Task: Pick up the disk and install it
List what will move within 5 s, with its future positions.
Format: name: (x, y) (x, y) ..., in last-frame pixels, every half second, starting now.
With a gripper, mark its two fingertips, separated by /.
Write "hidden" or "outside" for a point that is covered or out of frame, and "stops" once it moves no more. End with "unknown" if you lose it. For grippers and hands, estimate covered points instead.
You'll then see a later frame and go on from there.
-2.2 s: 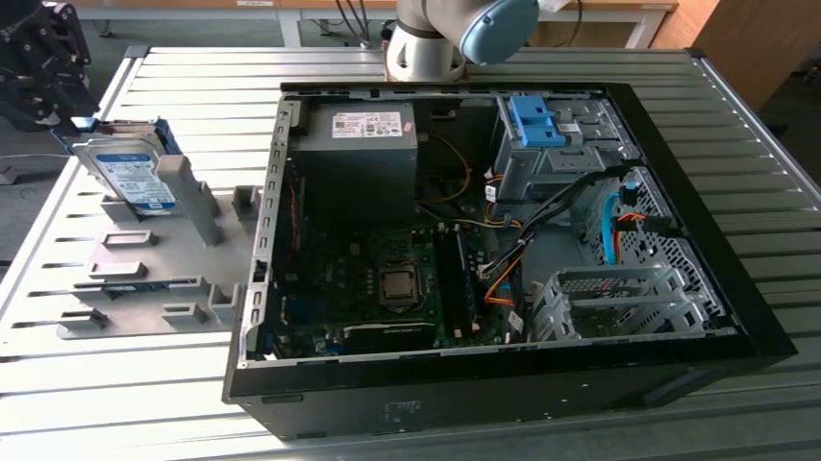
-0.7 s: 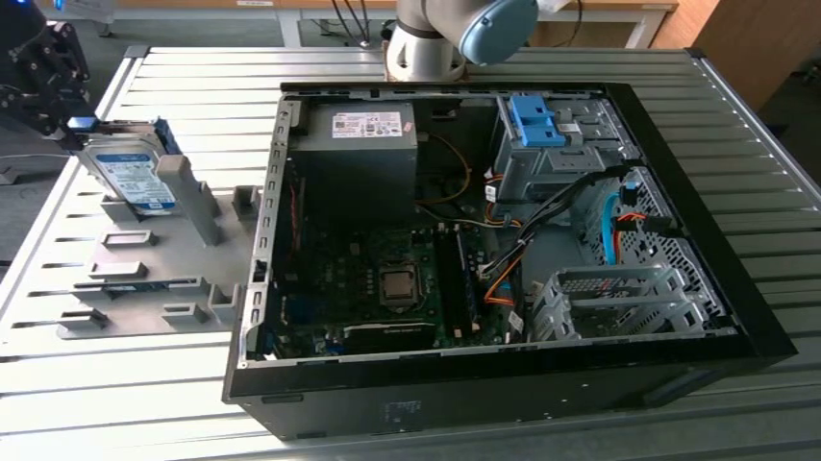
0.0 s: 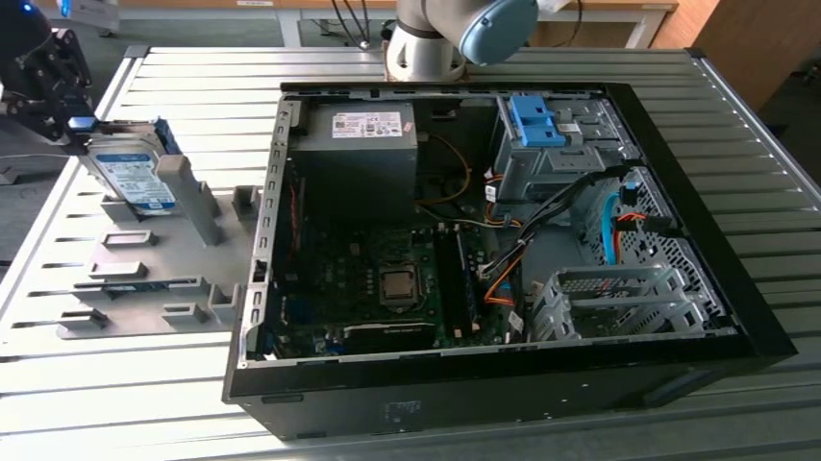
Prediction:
black robot gripper: (81, 152)/(95, 125) (83, 156)/(97, 128) (85, 158)/(98, 130) (87, 158)/(98, 133) (89, 158)/(98, 136) (90, 159)/(99, 139) stops

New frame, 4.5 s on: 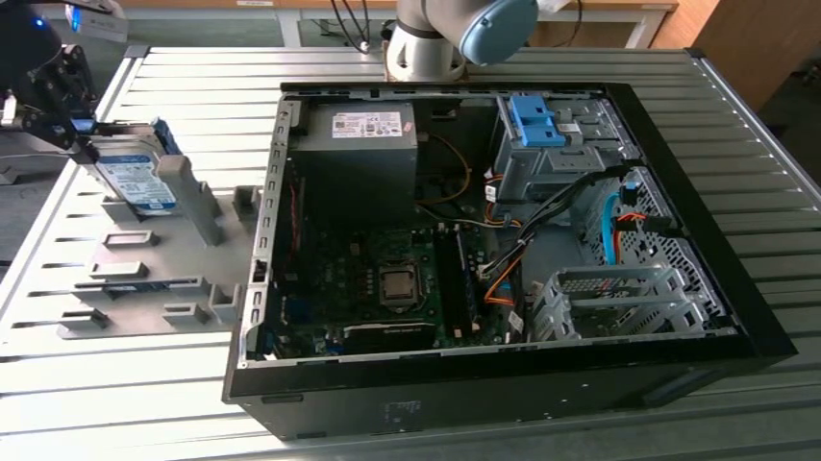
black robot gripper: (91, 160)/(97, 146) (89, 161)/(97, 143) (88, 161)/(97, 140) (89, 161)/(97, 142) (91, 160)/(97, 145) (90, 159)/(97, 146) (90, 159)/(96, 145) (89, 158)/(95, 145) (86, 154)/(92, 141) (82, 149)/(89, 136) (79, 146)/(86, 133)

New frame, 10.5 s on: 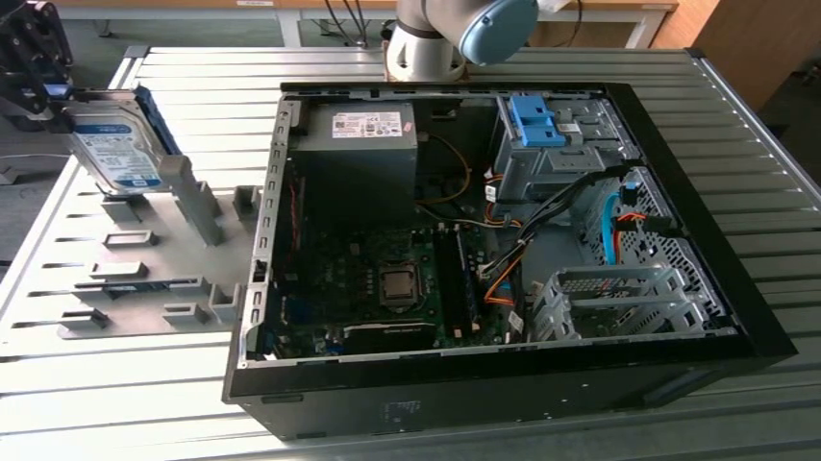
black robot gripper: (67, 129)/(73, 117) (65, 128)/(71, 115) (63, 127)/(69, 114) (62, 126)/(68, 113) (61, 124)/(67, 111) (60, 121)/(66, 109) (58, 120)/(64, 108) stops

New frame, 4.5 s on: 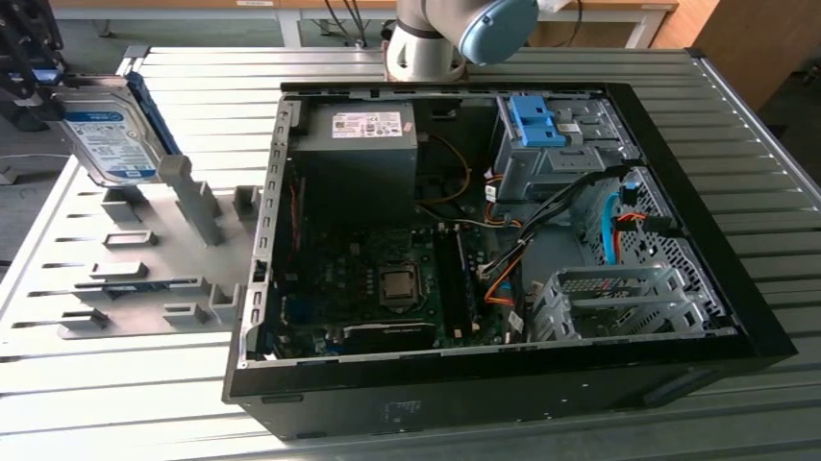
hard disk in blue caddy: (115, 131) (114, 129) (111, 124) (105, 117) (99, 108) (91, 96) (81, 82) (72, 69) (67, 61) (62, 52) (57, 42)
black robot gripper: (56, 118)/(63, 105) (55, 116)/(61, 103) (50, 111)/(56, 98) (43, 102)/(50, 89) (35, 92)/(42, 79) (25, 79)/(32, 66) (12, 61)/(19, 49) (1, 46)/(8, 33) outside outside outside

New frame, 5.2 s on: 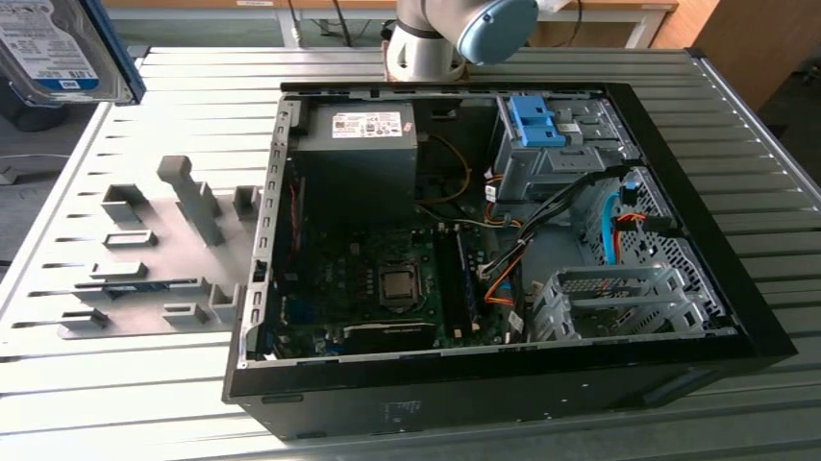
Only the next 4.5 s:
hard disk in blue caddy: (55, 38) (53, 34) (50, 29) (47, 24) (53, 21) (65, 21) (80, 20) (107, 20) (134, 19) (162, 18)

